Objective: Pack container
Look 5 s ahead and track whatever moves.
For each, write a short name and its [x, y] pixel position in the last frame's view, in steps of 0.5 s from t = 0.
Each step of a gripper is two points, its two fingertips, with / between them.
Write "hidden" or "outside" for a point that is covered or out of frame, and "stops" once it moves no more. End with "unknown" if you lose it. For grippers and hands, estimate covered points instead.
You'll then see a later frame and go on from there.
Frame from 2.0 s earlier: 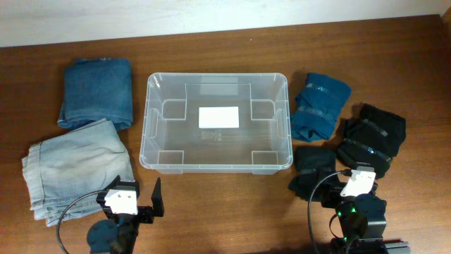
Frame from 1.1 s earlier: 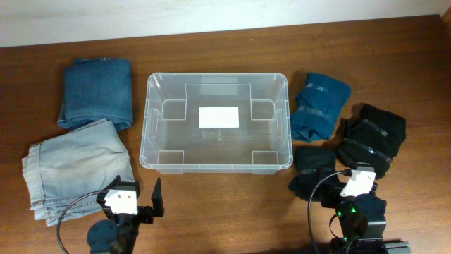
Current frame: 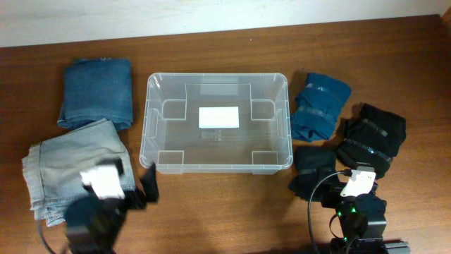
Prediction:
light blue folded jeans: [80, 173] [80, 173] [80, 173] [80, 173] [80, 173] [82, 171] [86, 165] [77, 167] [85, 107] [199, 99] [247, 120]
robot's left gripper: [114, 165]/[152, 163] [62, 143]/[100, 123] [11, 208]/[29, 170] [30, 226]/[43, 192] [48, 231]/[53, 200] [50, 215]/[55, 191] [61, 200]/[61, 199] [47, 180]/[47, 176] [51, 110]/[54, 109] [186, 79]/[190, 81] [247, 95]/[251, 95]

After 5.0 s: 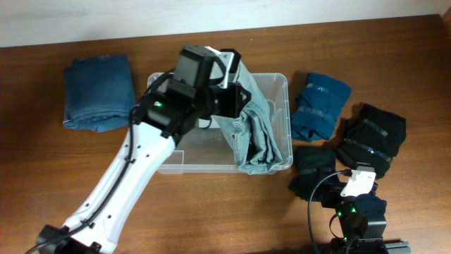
light blue folded jeans: [247, 120] [254, 106] [246, 113] [245, 121] [225, 132] stops
robot's left gripper: [247, 95]/[251, 95] [251, 78]/[256, 79] [241, 89]/[246, 89] [238, 108]/[243, 108] [164, 105]/[190, 100] [57, 109]/[88, 86] [63, 122]/[76, 100] [65, 120]/[78, 100] [52, 130]/[60, 109] [71, 119]/[82, 102] [78, 114]/[78, 114]

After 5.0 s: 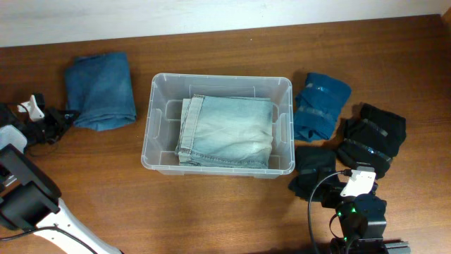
dark blue folded jeans: [101, 91] [93, 107] [135, 85] [192, 104] [190, 110] [189, 117] [188, 121] stops
robot's left gripper: [78, 114]/[78, 114] [63, 104]/[64, 102] [113, 101]/[118, 101] [176, 98]/[182, 97] [189, 114]/[195, 112] [153, 133]/[172, 126] [119, 123]/[133, 117] [164, 124]/[175, 124] [168, 129]/[177, 129] [75, 98]/[104, 91] [37, 126]/[78, 106]

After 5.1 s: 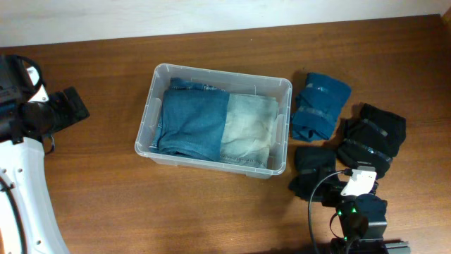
large black taped clothing bundle: [372, 140] [372, 140] [372, 140] [372, 140] [372, 140] [372, 140] [367, 138] [370, 120] [299, 97] [260, 112] [257, 117]
robot's right gripper: [320, 165]/[355, 169] [295, 168]/[320, 165] [307, 132]/[338, 132] [376, 105]/[400, 130] [390, 128]/[404, 156] [377, 134]/[388, 152] [372, 138]/[376, 145] [376, 115]/[377, 116] [303, 96]/[303, 96] [258, 99]/[263, 102] [266, 85]/[283, 94]

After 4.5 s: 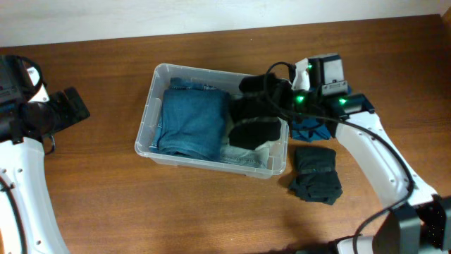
large black taped clothing bundle: [258, 113] [257, 117] [255, 121] [254, 125] stops
blue taped clothing bundle: [319, 107] [319, 107] [319, 107] [318, 106] [312, 102] [297, 89] [260, 87] [245, 106] [234, 126] stops
robot's right gripper: [257, 99]/[264, 104] [272, 82]/[290, 92] [356, 97]/[374, 120] [323, 107]/[338, 123] [320, 113]/[322, 115] [330, 82]/[331, 83] [265, 93]/[266, 93] [239, 111]/[257, 121] [310, 103]/[340, 119] [333, 147]/[359, 171] [312, 172]/[331, 192]

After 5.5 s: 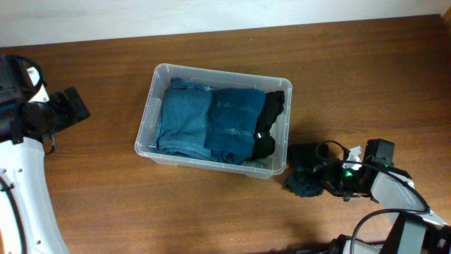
small black taped clothing bundle: [308, 170] [313, 123] [278, 86] [217, 90] [212, 103] stops
robot's right gripper: [313, 177]/[315, 178] [315, 133]/[315, 133] [289, 97]/[289, 97] [214, 101]/[215, 101] [229, 97]/[245, 107] [247, 95]/[272, 92] [284, 101]/[314, 100] [335, 127]/[380, 128] [346, 158]/[386, 168] [334, 166]/[370, 176] [331, 170]/[366, 179]

